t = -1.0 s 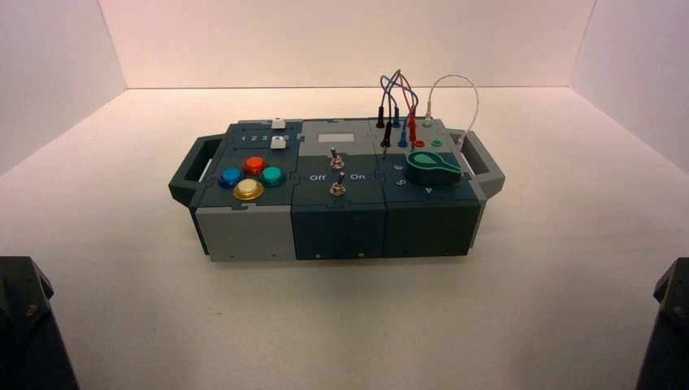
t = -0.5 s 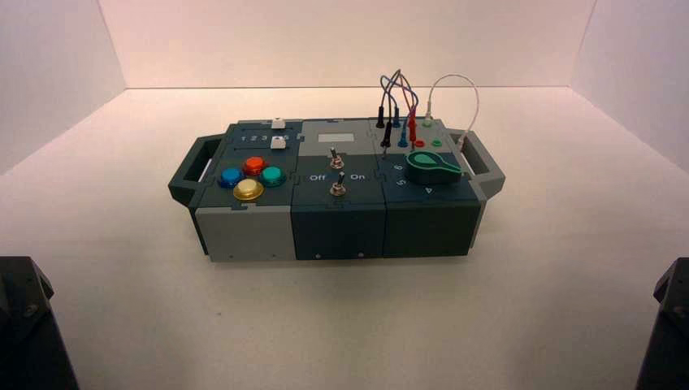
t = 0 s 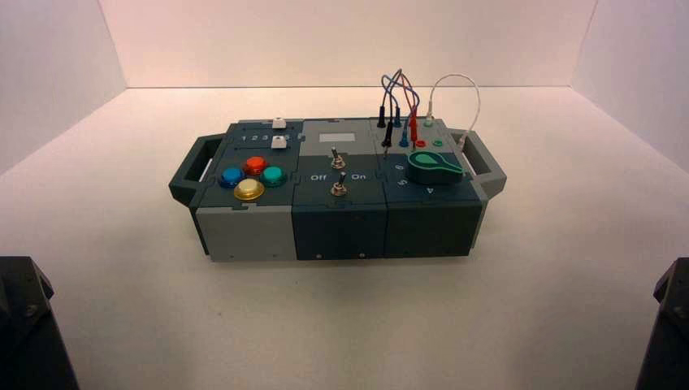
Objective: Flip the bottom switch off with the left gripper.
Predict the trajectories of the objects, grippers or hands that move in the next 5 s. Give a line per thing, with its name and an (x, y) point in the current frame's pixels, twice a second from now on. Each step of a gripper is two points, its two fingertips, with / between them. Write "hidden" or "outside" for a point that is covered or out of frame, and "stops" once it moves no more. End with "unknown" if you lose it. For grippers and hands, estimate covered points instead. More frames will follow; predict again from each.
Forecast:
robot's left gripper: outside outside outside (258, 3)/(258, 3) (283, 56)/(283, 56) (296, 41)/(296, 41) (308, 31)/(308, 31) (335, 48)/(336, 48) (347, 103)/(347, 103) (347, 116)/(347, 116) (358, 134)/(358, 134)
robot's right gripper: outside outside outside (527, 45)/(528, 45) (510, 95)/(512, 95) (485, 129)/(486, 129) (470, 156)/(471, 156) (466, 153)/(466, 153) stops

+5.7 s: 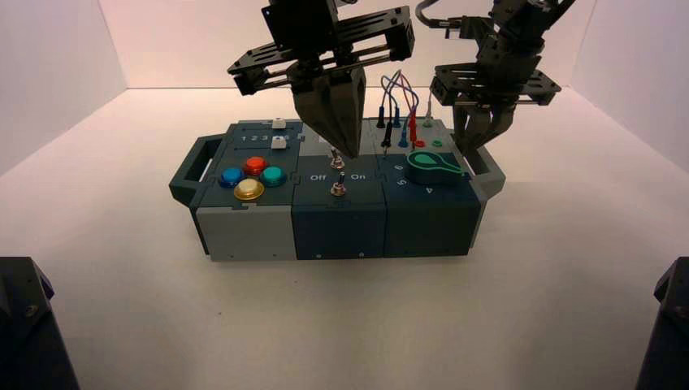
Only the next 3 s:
robot's left gripper: (357, 144)/(357, 144) (354, 160)/(354, 160) (360, 163)/(360, 163) (359, 170)/(359, 170) (349, 165)/(349, 165) (331, 163)/(331, 163) (318, 123)/(318, 123)

